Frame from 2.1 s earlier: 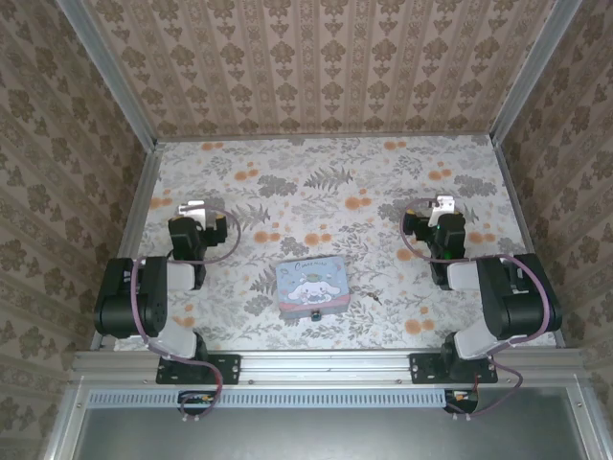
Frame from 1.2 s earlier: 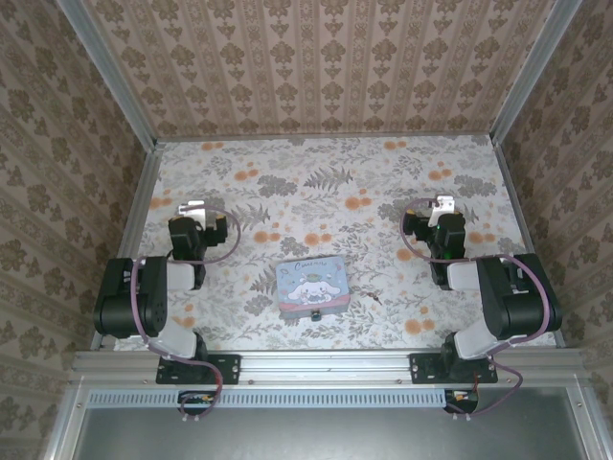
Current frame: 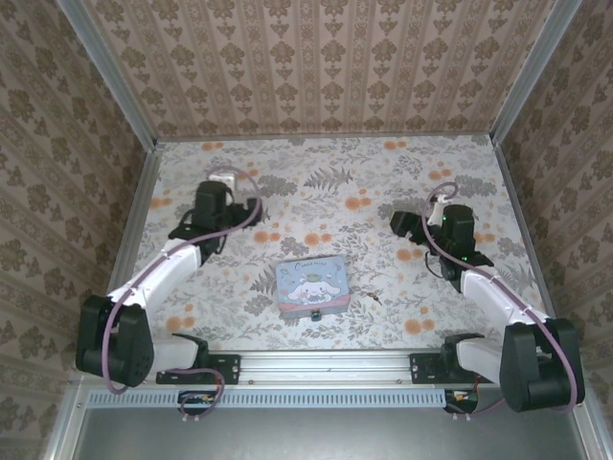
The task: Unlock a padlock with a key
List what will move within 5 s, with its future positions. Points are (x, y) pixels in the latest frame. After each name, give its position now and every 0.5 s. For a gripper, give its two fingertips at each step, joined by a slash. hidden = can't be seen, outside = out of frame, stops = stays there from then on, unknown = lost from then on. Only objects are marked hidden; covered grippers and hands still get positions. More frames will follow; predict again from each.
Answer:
blue cartoon tin box: (312, 287) (312, 287) (312, 286) (312, 286) (311, 285) (309, 284) (309, 284) (311, 276) (312, 257) (313, 238) (313, 231)
small blue padlock: (315, 315) (315, 315) (315, 315) (315, 315) (315, 314) (315, 312) (316, 311) (316, 304) (316, 284) (315, 265) (315, 257)
robot's left gripper: (221, 201)/(253, 199) (252, 250)/(280, 247) (266, 279)/(292, 275) (279, 277)/(304, 272) (278, 258)/(302, 249) (269, 242)/(291, 231) (268, 279)/(292, 269) (279, 278)/(303, 269) (283, 245)/(306, 233) (284, 229)/(307, 217) (257, 207)/(281, 194)
robot's right gripper: (394, 214)/(418, 219) (352, 258)/(369, 260) (344, 275)/(362, 276) (339, 278)/(353, 280) (328, 255)/(338, 258) (327, 237)/(338, 243) (336, 265)/(348, 268) (334, 265)/(340, 267) (335, 235)/(340, 237) (335, 217)/(345, 224) (360, 214)/(374, 222)

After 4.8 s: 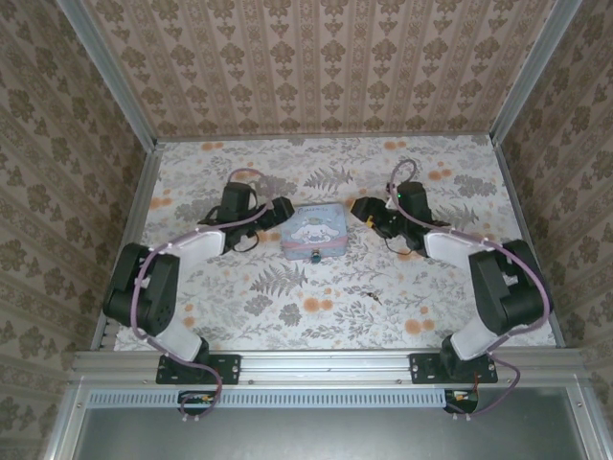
robot's left gripper: (268, 219)/(292, 205) (249, 218)/(275, 205) (272, 244)/(298, 231) (276, 244)/(298, 228) (281, 248)/(300, 231) (279, 251)/(298, 232) (280, 250)/(298, 230) (278, 252)/(298, 233) (279, 251)/(300, 234) (291, 249)/(313, 232) (291, 248)/(312, 231)
robot's right gripper: (350, 208)/(363, 218) (369, 253)/(384, 259) (362, 279)/(378, 281) (359, 292)/(374, 292) (360, 293)/(373, 292) (365, 294)/(373, 292) (366, 292)/(368, 292) (356, 289)/(357, 289) (353, 275)/(354, 275) (348, 265)/(349, 265) (347, 276)/(348, 276)

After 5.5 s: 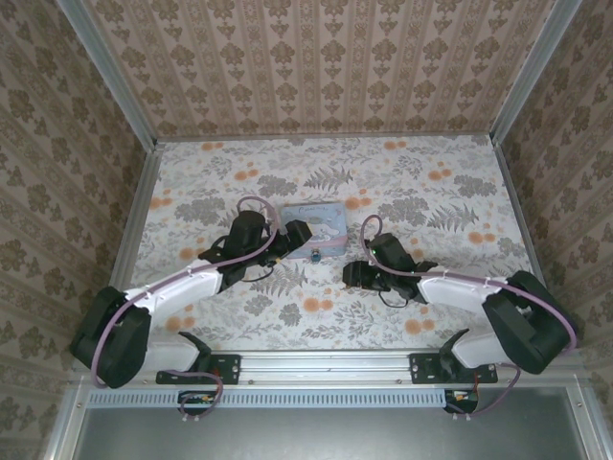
small keys on a ring: (346, 287) hidden hidden hidden hidden hidden hidden hidden hidden (337, 258) (331, 255)
robot's left gripper: (290, 246)/(310, 229) (266, 249)/(287, 230) (256, 253)/(279, 234) (254, 252)/(279, 234) (260, 252)/(285, 234) (266, 256)/(291, 239) (270, 254)/(294, 237) (271, 254)/(296, 237) (272, 252)/(297, 236) (267, 246)/(289, 227) (296, 238)/(314, 226)
robot's right gripper: (343, 275)/(357, 276) (343, 277)/(360, 275) (338, 281)/(353, 279) (339, 298)/(354, 295) (339, 296)/(354, 289) (340, 297)/(353, 288) (340, 295)/(351, 287) (342, 290)/(344, 288) (341, 285)/(342, 284) (339, 259)/(340, 259) (329, 245)/(329, 245)

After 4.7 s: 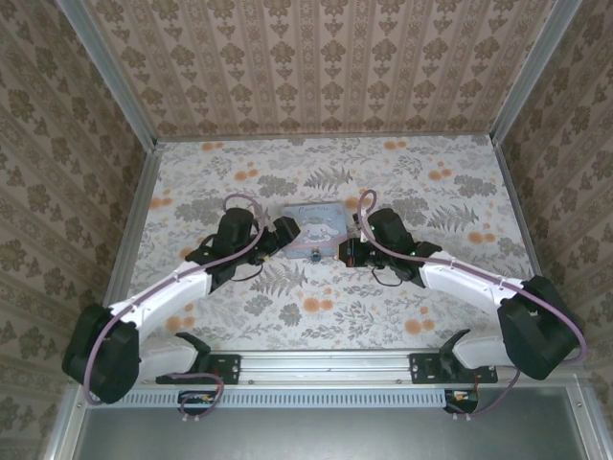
small keys on a ring: (337, 258) (327, 253) (322, 247) (322, 243) (323, 240) (321, 229) (321, 209) (320, 203) (319, 201) (317, 199) (314, 207)
robot's left gripper: (276, 243)/(297, 225) (308, 227)/(320, 218) (320, 223)/(327, 218) (325, 226)/(329, 221) (330, 221)/(331, 220) (323, 219)/(323, 219) (321, 195)/(321, 195) (319, 182)/(319, 182) (320, 180)/(320, 180) (320, 178)/(320, 178) (313, 186)/(322, 180)
robot's right gripper: (337, 250)/(338, 250) (324, 243)/(325, 243) (323, 238)/(324, 238) (324, 232)/(324, 233) (325, 232)/(325, 232) (339, 226)/(346, 229) (334, 205)/(339, 207) (324, 200)/(327, 201) (318, 199)/(321, 199) (317, 201)/(317, 201) (317, 204)/(317, 204)

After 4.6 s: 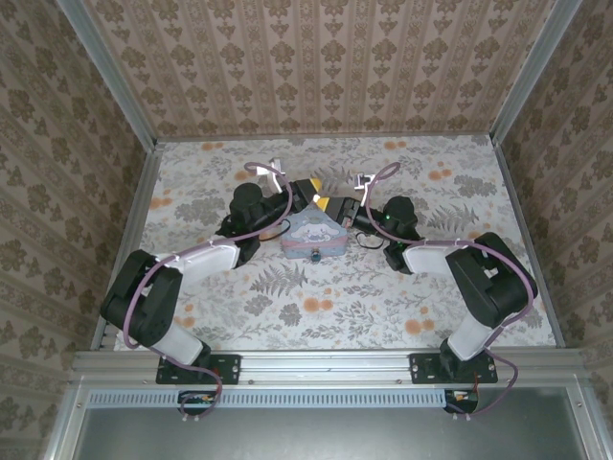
small keys on a ring: (317, 198) (314, 209) (310, 219) (308, 225) (306, 226) (304, 227) (303, 226) (297, 215) (292, 204) (298, 190) (307, 183)
robot's left gripper: (320, 178)/(320, 178) (305, 188)/(318, 180) (280, 191)/(300, 172) (290, 217)/(304, 195) (295, 218)/(306, 201) (299, 212)/(304, 203) (303, 212)/(306, 207) (303, 210)/(303, 210) (290, 192)/(290, 192) (301, 173)/(301, 173) (307, 167)/(307, 167)
robot's right gripper: (317, 200)/(317, 200) (319, 206)/(319, 206) (315, 215)/(316, 215) (312, 218)/(313, 218) (310, 219)/(310, 219) (308, 220)/(309, 220) (306, 223)/(307, 223) (304, 226)/(316, 215) (332, 203)/(349, 197) (327, 189)/(335, 192) (323, 181)/(325, 184)

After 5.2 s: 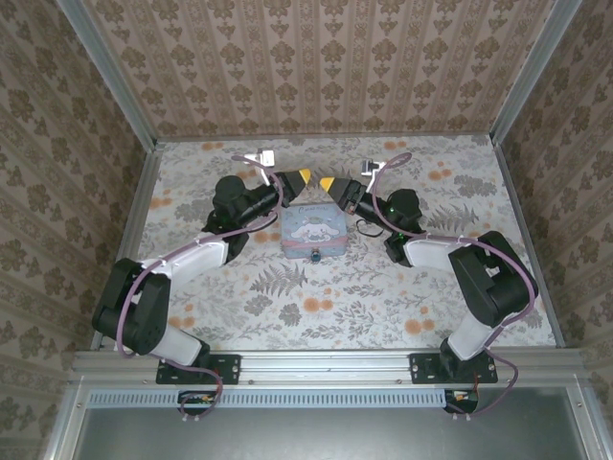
blue cartoon tin box: (313, 231) (313, 231) (313, 231) (313, 231) (313, 231) (313, 231) (313, 231) (313, 231) (314, 228) (317, 220) (321, 216)
small keys on a ring: (310, 183) (312, 187) (311, 189) (311, 189) (310, 190) (310, 191) (318, 199) (323, 211) (326, 217) (327, 213) (328, 211)
robot's left gripper: (310, 168)/(310, 168) (313, 171)/(313, 171) (313, 171)/(313, 171) (313, 171)/(313, 171) (313, 170)/(313, 170) (307, 170)/(314, 169) (274, 181)/(287, 181) (292, 252)/(312, 255) (304, 257)/(324, 261) (306, 244)/(325, 248) (314, 237)/(331, 242)
robot's right gripper: (321, 180)/(323, 182) (315, 184)/(316, 186) (311, 187)/(312, 188) (310, 189)/(310, 190) (310, 189)/(310, 189) (310, 190)/(310, 190) (320, 198)/(320, 198) (329, 208)/(329, 209) (328, 214)/(329, 214) (330, 209)/(331, 209) (331, 208)/(332, 208)

